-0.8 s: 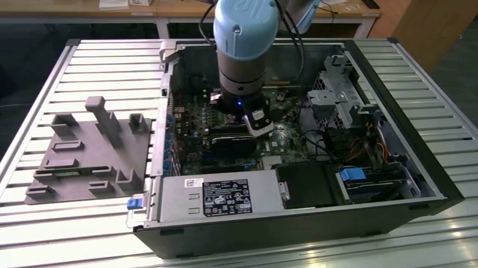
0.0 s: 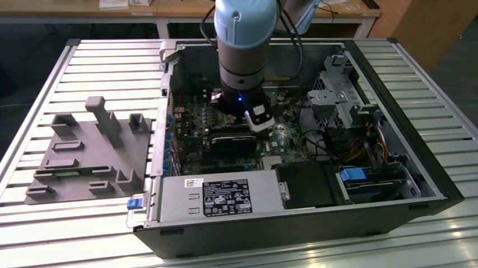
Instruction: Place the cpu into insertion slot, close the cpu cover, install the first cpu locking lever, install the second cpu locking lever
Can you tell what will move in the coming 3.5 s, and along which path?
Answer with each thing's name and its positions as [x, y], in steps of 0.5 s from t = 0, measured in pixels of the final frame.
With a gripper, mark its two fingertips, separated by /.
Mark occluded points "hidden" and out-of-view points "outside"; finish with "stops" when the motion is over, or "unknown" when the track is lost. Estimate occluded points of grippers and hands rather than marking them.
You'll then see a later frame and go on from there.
gripper: [240, 123]/[240, 123] [242, 122]/[242, 122] [241, 120]/[241, 120] [241, 118]/[241, 118] [241, 117]/[241, 117] [241, 114]/[241, 114] stops

